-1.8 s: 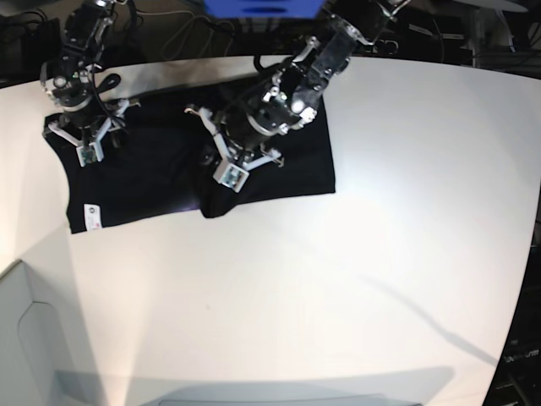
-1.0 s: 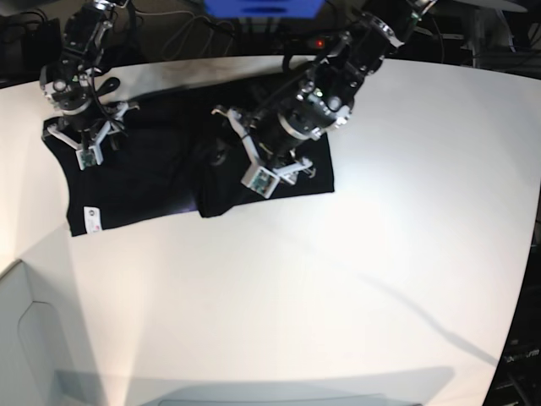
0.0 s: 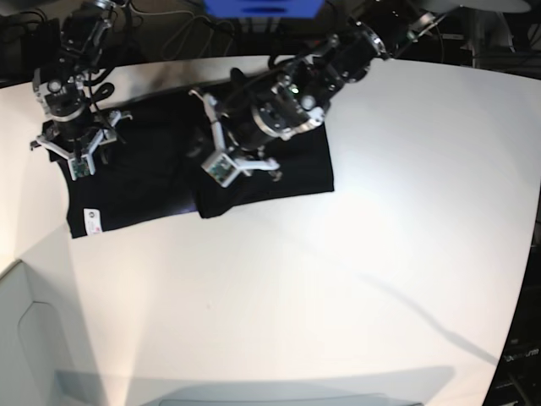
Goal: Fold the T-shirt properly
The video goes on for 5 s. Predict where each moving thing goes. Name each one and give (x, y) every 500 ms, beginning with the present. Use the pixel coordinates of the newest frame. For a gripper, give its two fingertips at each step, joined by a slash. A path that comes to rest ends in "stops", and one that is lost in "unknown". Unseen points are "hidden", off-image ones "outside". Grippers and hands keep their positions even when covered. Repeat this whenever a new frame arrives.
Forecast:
black T-shirt with sun print: (193, 154) (193, 157) (193, 159) (194, 161) (194, 163) (193, 164) (190, 163) (203, 164) (236, 165) (256, 164) (264, 164)
robot's left gripper: (207, 164)/(194, 150) (307, 162)/(292, 156) (312, 179)/(297, 173) (314, 182)/(298, 175) (314, 181)/(298, 175) (314, 186)/(299, 180) (355, 211)/(338, 207) (345, 193)/(329, 192) (343, 190)/(327, 189) (346, 192)/(330, 190) (403, 185)/(387, 187)
robot's right gripper: (107, 159)/(83, 166) (89, 178)/(63, 180) (87, 177)/(59, 180) (89, 179)/(61, 181) (85, 183)/(60, 182) (85, 180)/(80, 180) (74, 166)/(71, 166) (110, 193)/(106, 194) (238, 188)/(234, 191) (297, 174)/(294, 177) (308, 167)/(306, 171)

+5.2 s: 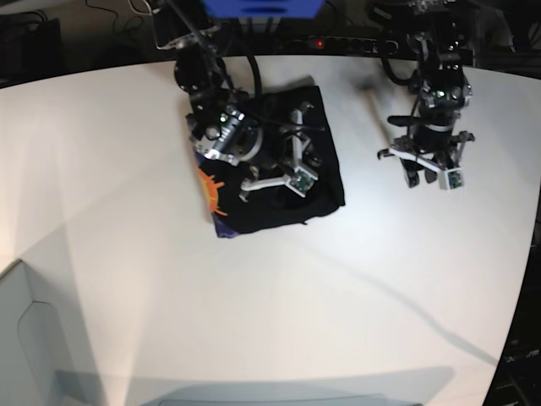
robot's left gripper: (425, 182)/(409, 185) (475, 175)/(461, 181) (477, 182)/(463, 188) (484, 190)/(470, 197) (485, 194)/(471, 200) (485, 191)/(471, 198) (518, 178)/(505, 187) (515, 171)/(502, 179) (509, 164)/(495, 172) (503, 161)/(490, 169) (445, 155)/(423, 170)
robot's right gripper: (314, 162)/(305, 175) (295, 173)/(273, 197) (287, 133)/(271, 157) (285, 169)/(265, 195) (296, 128)/(283, 154) (306, 98)/(298, 128) (291, 103)/(281, 130) (319, 96)/(312, 126) (325, 150)/(313, 177) (350, 122)/(341, 147) (303, 186)/(287, 212)

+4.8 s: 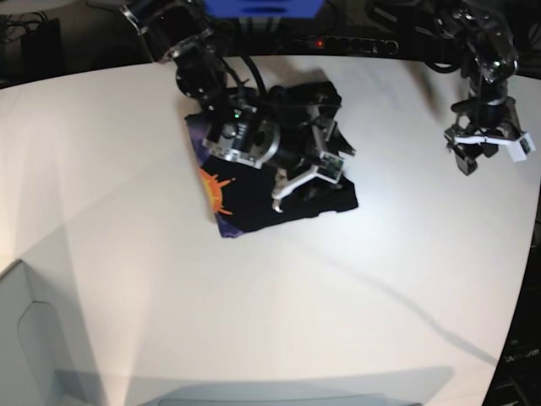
black T-shirt with sun print: (270, 160) (270, 160) (270, 160) (257, 168) (231, 172) (199, 166) (196, 161) (196, 161) (198, 159) stops
robot's left gripper: (488, 157)/(469, 171) (368, 147)/(346, 158) (329, 155)/(321, 158) (313, 176)/(309, 175) (259, 222)/(256, 219) (191, 214)/(191, 206) (187, 295)/(177, 259) (418, 254)/(388, 238) (468, 213)/(436, 207) (465, 202)/(434, 196) (473, 172)/(473, 172)
robot's right gripper: (348, 152)/(337, 180) (241, 204)/(220, 224) (207, 208)/(183, 224) (180, 215)/(155, 229) (124, 220)/(97, 227) (94, 190)/(68, 192) (98, 189)/(72, 191) (104, 171)/(90, 172) (133, 146)/(127, 148) (139, 127)/(133, 128) (156, 128)/(150, 130)

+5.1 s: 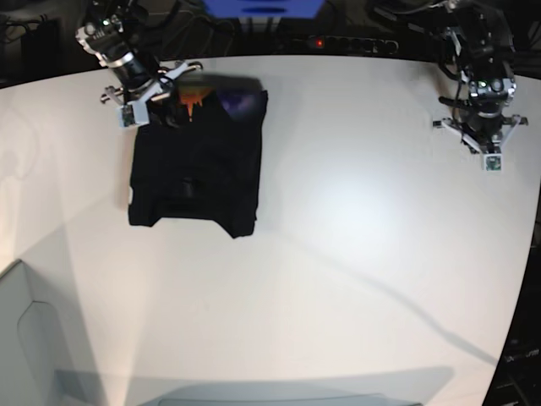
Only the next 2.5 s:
robot's left gripper: (475, 153)/(474, 153) (497, 112)/(497, 112) (485, 61)/(484, 61) (472, 35)/(472, 35) (396, 8)/(395, 8) (375, 11)/(375, 11)
robot's right gripper: (180, 124)/(174, 125) (189, 108)/(183, 110) (184, 104)/(179, 107) (132, 44)/(126, 45) (127, 7)/(122, 7) (160, 29)/(156, 28)

